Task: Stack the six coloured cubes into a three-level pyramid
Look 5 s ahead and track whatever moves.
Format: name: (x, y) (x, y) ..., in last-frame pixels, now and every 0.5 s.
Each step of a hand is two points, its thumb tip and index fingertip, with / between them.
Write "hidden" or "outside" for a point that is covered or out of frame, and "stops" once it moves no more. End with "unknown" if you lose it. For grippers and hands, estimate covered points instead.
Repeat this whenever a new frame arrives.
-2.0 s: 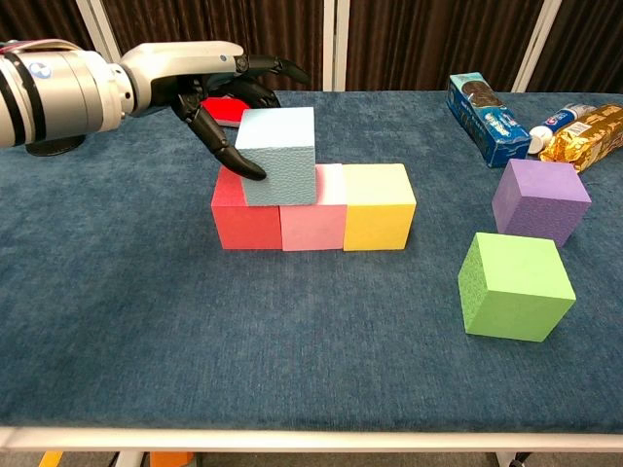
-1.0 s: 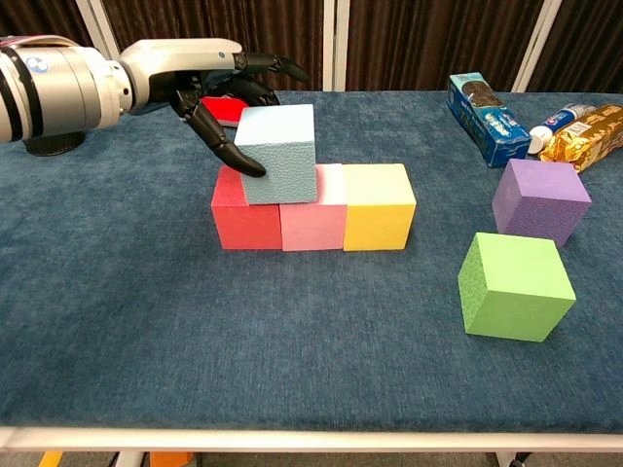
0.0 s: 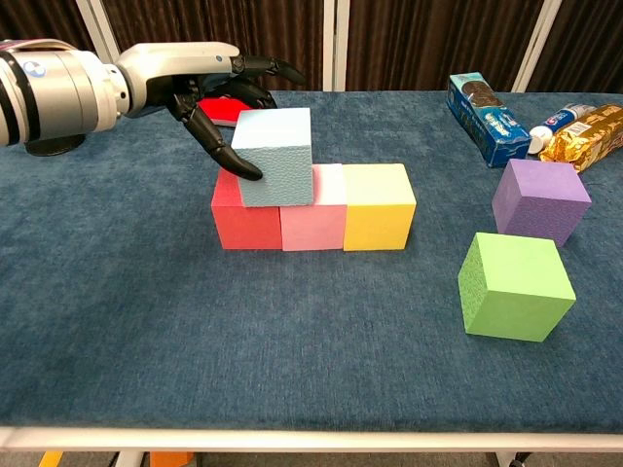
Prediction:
purple cube: (538, 202) (538, 202) (538, 202) (538, 202) (538, 202) (507, 181) (429, 129) (350, 130) (349, 147) (353, 150) (348, 151)
left robot hand: (260, 177)/(305, 82) (259, 175)/(302, 84) (255, 174)/(302, 78) (190, 141)/(226, 46) (94, 99)/(112, 13) outside outside outside outside outside outside
right robot hand: outside outside outside outside (590, 191)/(551, 107) (531, 180)/(491, 93) (454, 125)/(403, 28) (369, 124)/(311, 26) (364, 141)/(305, 48) (367, 147)/(313, 50) (359, 148)/(310, 51)

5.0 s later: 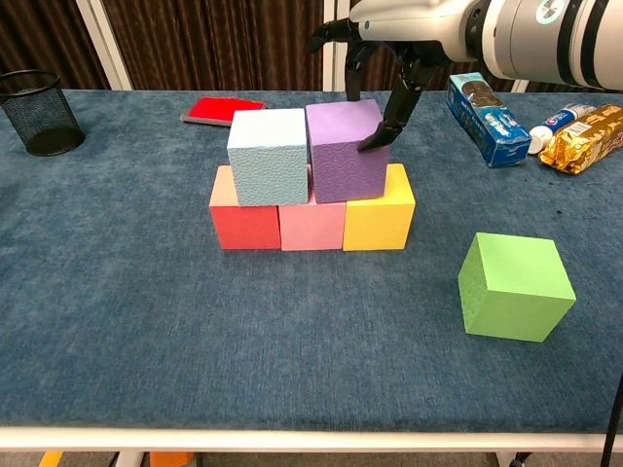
right robot hand: (359, 148)/(310, 51) (363, 149)/(320, 50) (357, 152)/(317, 53) (355, 154)/(316, 54) (356, 153)/(317, 54) (356, 156)/(318, 56) (352, 160)/(308, 57) (298, 156)/(255, 53) (279, 155)/(241, 54) (274, 149)/(237, 50) (269, 144)/(228, 48)

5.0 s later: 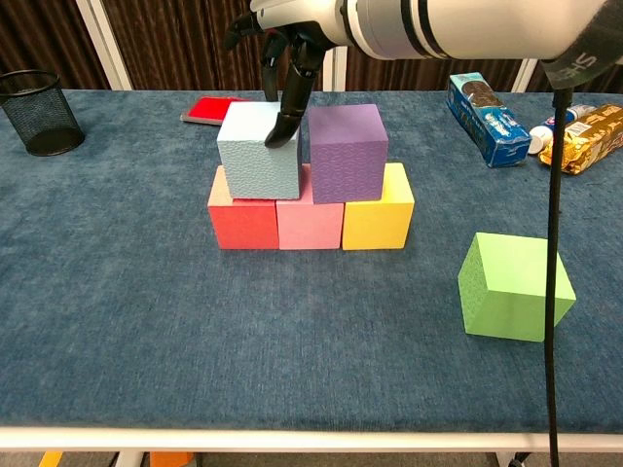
light blue cube: (262, 150) (268, 152) (269, 152) (270, 152) (270, 155) (269, 156) (272, 155) stops
right robot hand: (269, 144)/(227, 48) (275, 144)/(232, 51) (277, 145)/(235, 52) (278, 145)/(237, 52) (278, 148)/(236, 55) (277, 149)/(235, 55) (280, 148)/(236, 55) (281, 149)/(237, 59) (280, 150)/(234, 67) (282, 153)/(233, 68) (276, 149)/(229, 64)

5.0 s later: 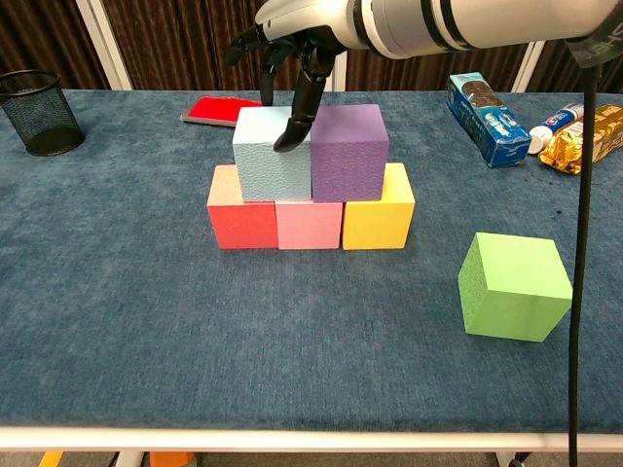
right robot hand: (276, 149)/(229, 64) (274, 140)/(230, 54) (271, 143)/(225, 57) (271, 145)/(224, 60) (271, 145)/(225, 61) (274, 150)/(226, 66) (280, 146)/(230, 58) (313, 112)/(267, 11) (423, 114)/(390, 21) (407, 144)/(382, 55) (393, 157)/(372, 73)

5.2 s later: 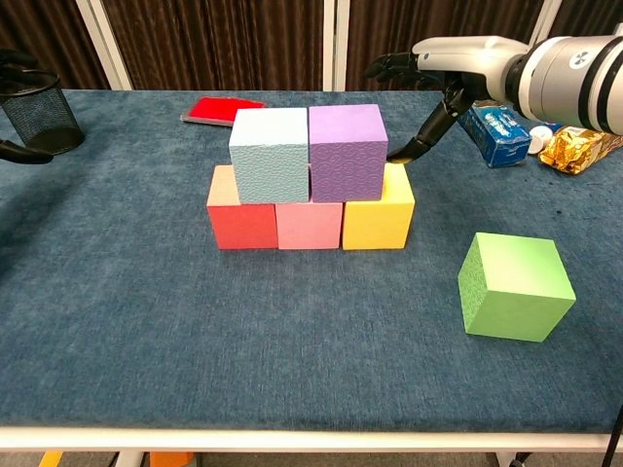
green cube: (514, 286) (514, 286) (514, 286) (514, 286) (514, 286) (514, 286) (514, 286) (519, 244) (474, 123) (370, 39) (326, 49)
left robot hand: (51, 158)/(37, 62) (27, 153)/(21, 67) (29, 152)/(25, 66) outside outside outside outside outside outside outside outside
right robot hand: (387, 159)/(367, 75) (385, 164)/(359, 83) (385, 163)/(360, 81) (505, 173)/(458, 77) (600, 207)/(529, 94) (586, 275)/(505, 142) (553, 311)/(486, 181) (540, 264)/(487, 140) (495, 120)/(453, 38) (385, 16)/(350, 0) (337, 33)/(300, 0)

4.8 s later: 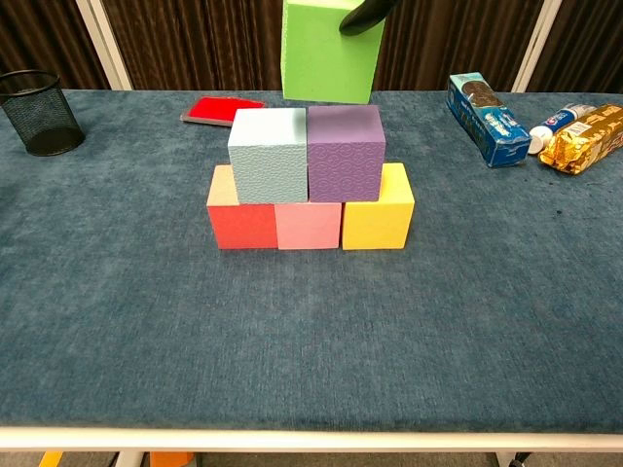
green cube: (331, 47) (317, 54) (310, 61) (300, 76) (298, 79) (296, 83) (294, 83) (295, 82) (296, 85) stops
right robot hand: (342, 30)/(307, 0) (329, 38)/(290, 0) (318, 48)/(275, 0) (305, 65)/(260, 0) (302, 69)/(257, 0) (300, 73)/(254, 0) (299, 74)/(254, 0) (299, 74)/(258, 0) (300, 77)/(260, 0) stops

